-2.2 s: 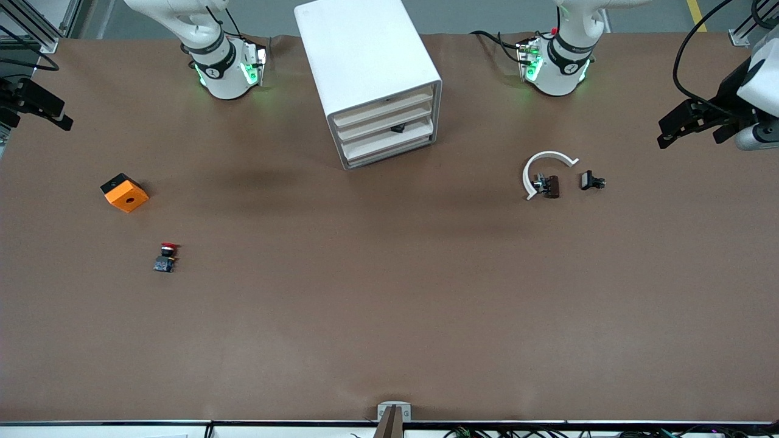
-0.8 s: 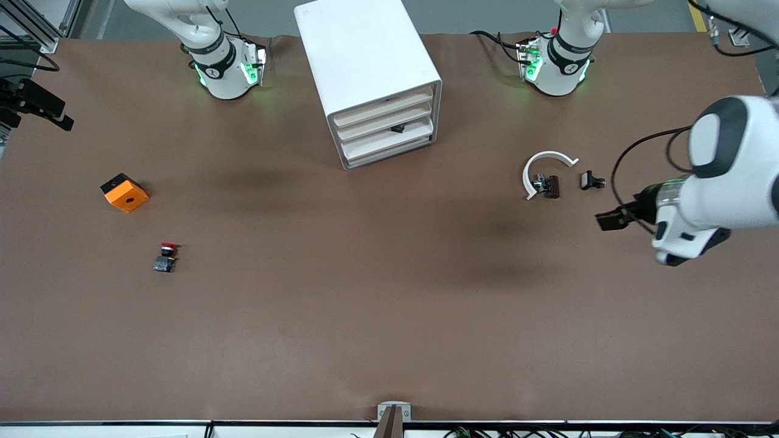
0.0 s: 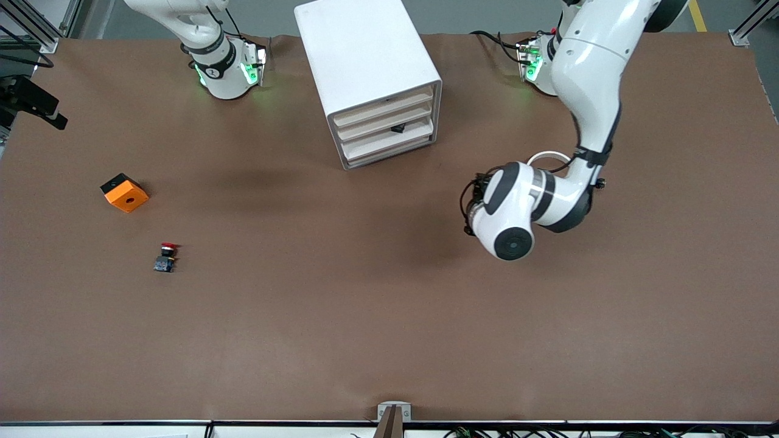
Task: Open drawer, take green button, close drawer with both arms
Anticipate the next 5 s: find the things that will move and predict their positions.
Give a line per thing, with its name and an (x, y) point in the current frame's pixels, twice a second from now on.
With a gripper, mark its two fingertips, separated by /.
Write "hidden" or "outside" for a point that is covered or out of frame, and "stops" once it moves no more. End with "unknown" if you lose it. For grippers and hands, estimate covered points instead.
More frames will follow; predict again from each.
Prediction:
white drawer: (379, 123) (379, 123) (379, 123) (379, 123) (380, 125) (394, 149) (396, 156) stops
green push button: (399, 127) (399, 127) (399, 127) (399, 127) (401, 129) (416, 150) (416, 159) stops
robot's left gripper: (469, 214)/(476, 183) (430, 182)/(426, 154) (422, 151)/(416, 128) (416, 140)/(412, 121) (413, 129)/(412, 124) (429, 160)/(428, 157) (438, 200)/(434, 177) (476, 249)/(469, 214) (528, 267)/(532, 226) (582, 257)/(604, 222) (596, 230)/(629, 208)
robot's right gripper: (15, 123)/(65, 126) (51, 159)/(96, 163) (70, 182)/(112, 186) (67, 185)/(110, 189) (67, 185)/(111, 190) (111, 182)/(151, 194) (230, 186)/(270, 193) (348, 176)/(384, 183) (386, 164)/(419, 170) (396, 164)/(427, 171) (399, 165)/(430, 171)

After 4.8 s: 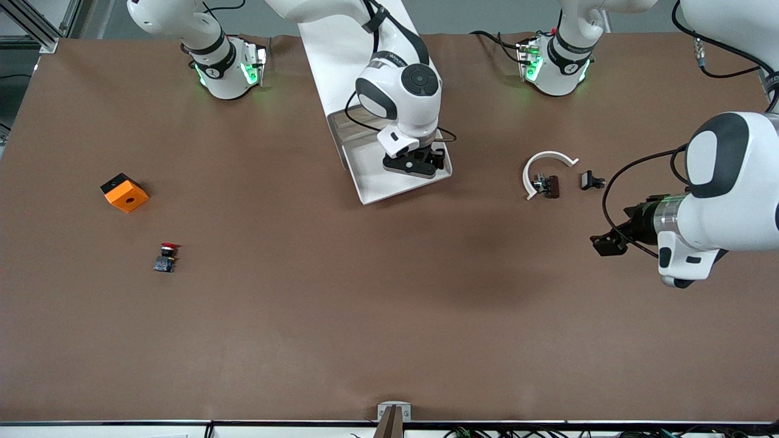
white drawer: (396, 156) (396, 156) (396, 156) (396, 156) (396, 156) (396, 156) (392, 146) (387, 136) (383, 129) (379, 123) (379, 123)
green push button: (416, 159) (417, 159) (421, 159) (425, 159) (373, 186) (298, 224) (235, 251) (199, 265) stops
robot's left gripper: (595, 240)/(625, 214) (592, 223)/(624, 205) (575, 212)/(607, 197) (544, 217)/(575, 205) (496, 230)/(525, 219) (452, 220)/(478, 206) (418, 193)/(445, 181) (402, 159)/(430, 150) (391, 144)/(420, 134) (393, 155)/(421, 143) (465, 231)/(493, 213)
robot's right gripper: (398, 165)/(430, 171) (400, 164)/(431, 170) (404, 164)/(429, 169) (410, 166)/(423, 169) (405, 174)/(420, 178) (305, 229)/(321, 232) (203, 263)/(218, 268) (185, 275)/(200, 279) (187, 270)/(201, 274) (188, 269)/(201, 273) (180, 271)/(193, 274)

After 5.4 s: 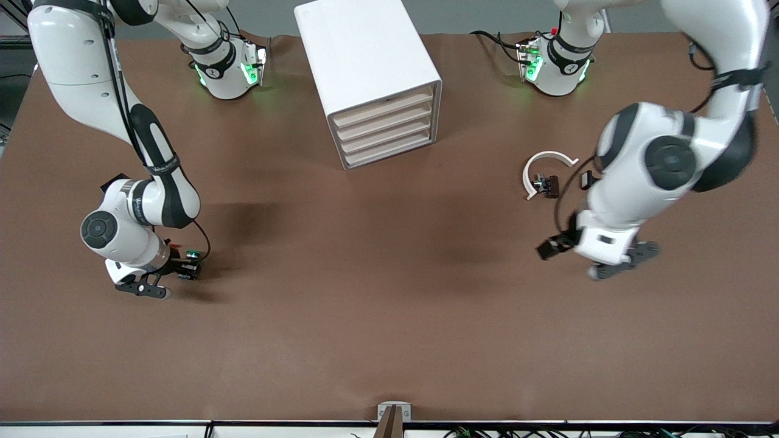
robot's left gripper: (546, 256)/(580, 240) (644, 251)/(682, 230) (677, 235)/(721, 217) (695, 188)/(749, 172) (693, 155)/(746, 144) (682, 139)/(735, 130) (659, 134)/(713, 129) (653, 132)/(706, 128) (653, 132)/(705, 129) (649, 136)/(701, 133) (649, 137)/(701, 133)
robot's right gripper: (182, 272)/(195, 274) (183, 272)/(197, 274) (189, 271)/(202, 274) (190, 271)/(203, 273) (191, 270)/(205, 272) (182, 268)/(213, 273) (152, 267)/(186, 269) (104, 227)/(146, 228) (62, 211)/(107, 212) (43, 196)/(90, 197) (9, 164)/(62, 164)

